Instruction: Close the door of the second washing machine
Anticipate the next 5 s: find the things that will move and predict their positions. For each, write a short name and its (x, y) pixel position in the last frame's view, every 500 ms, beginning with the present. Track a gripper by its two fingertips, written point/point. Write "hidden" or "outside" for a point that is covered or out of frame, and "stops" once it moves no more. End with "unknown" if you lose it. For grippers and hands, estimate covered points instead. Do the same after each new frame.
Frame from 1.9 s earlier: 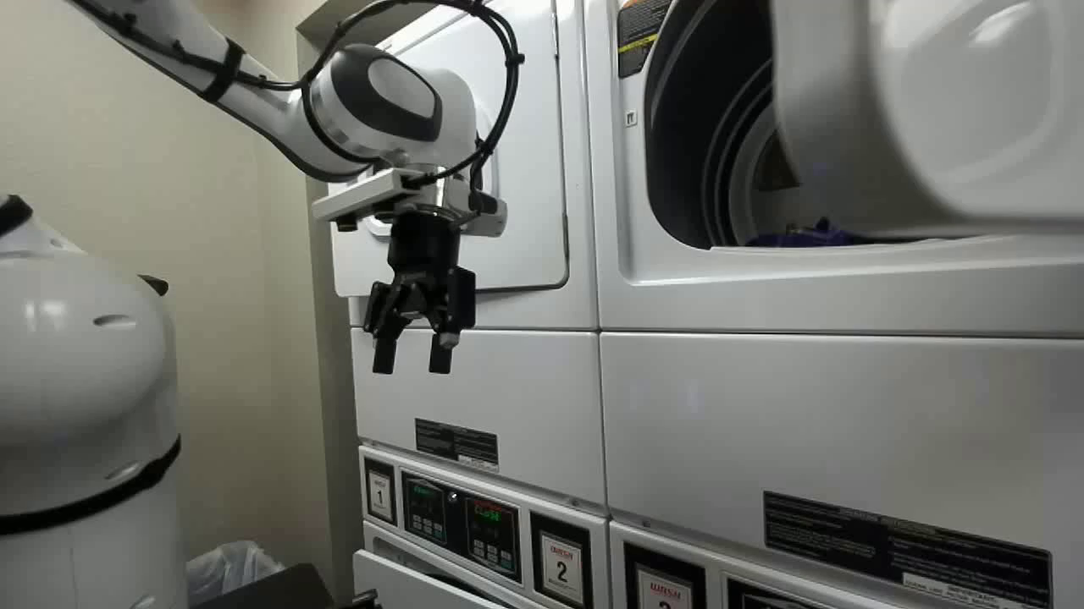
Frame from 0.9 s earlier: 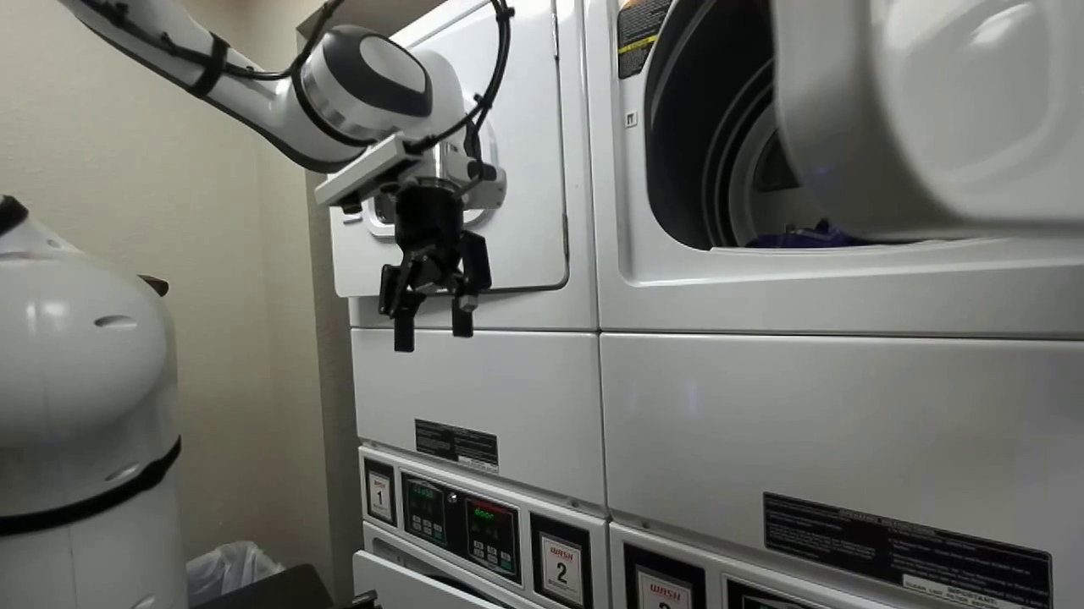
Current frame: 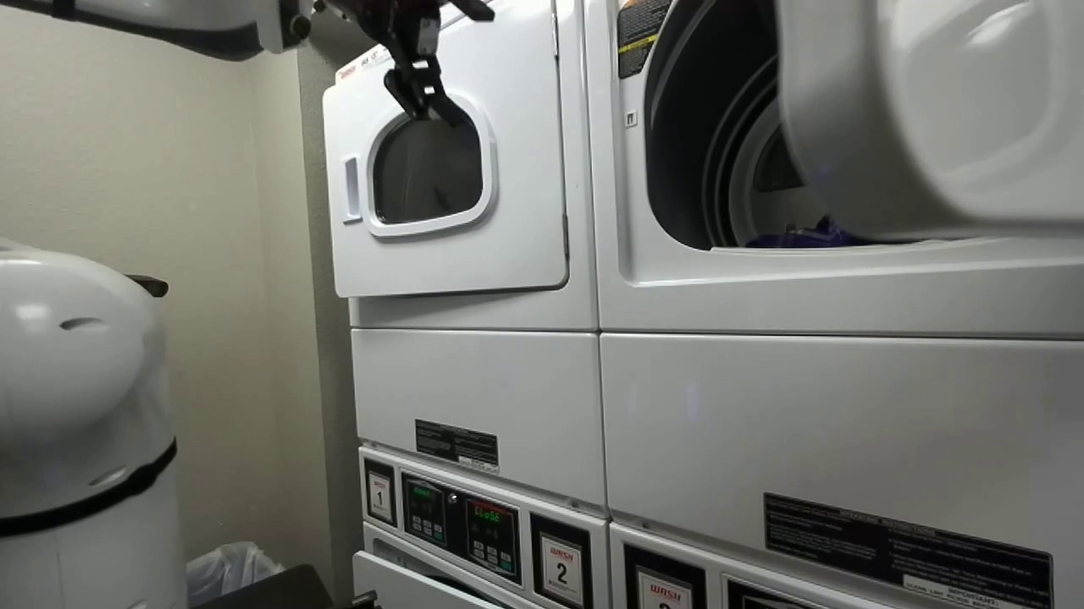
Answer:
white washing machine door with window: (938, 108) (932, 108) (932, 108) (933, 107) (933, 107) (931, 107) (930, 107) (930, 105) (925, 105) (868, 114) (810, 124)
gripper: (490, 18)/(466, 116) outside outside outside outside outside outside outside outside outside outside

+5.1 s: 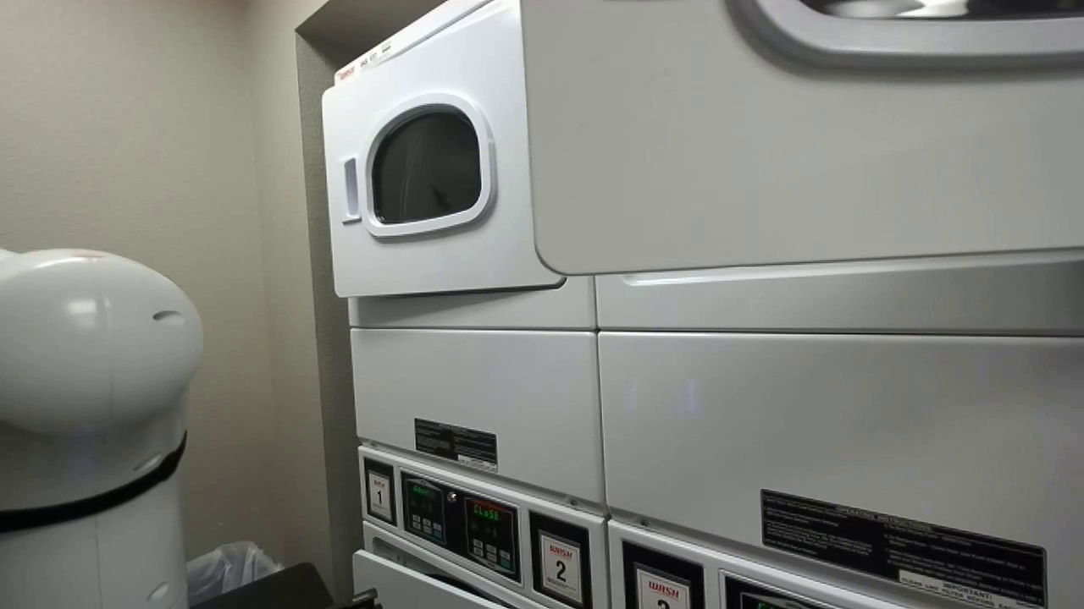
white washing machine door with window: (803, 125) (812, 126) (821, 126) (827, 127) (830, 129) (832, 130) (834, 131) stops
gripper: outside (584, 51)/(499, 59) (599, 49)/(514, 63) (635, 30)/(549, 57) (653, 61)/(575, 93) (680, 98)/(608, 130) (691, 124)/(623, 154) (692, 141)/(627, 170) (692, 140)/(628, 170) (698, 146)/(636, 175) (699, 144)/(637, 174)

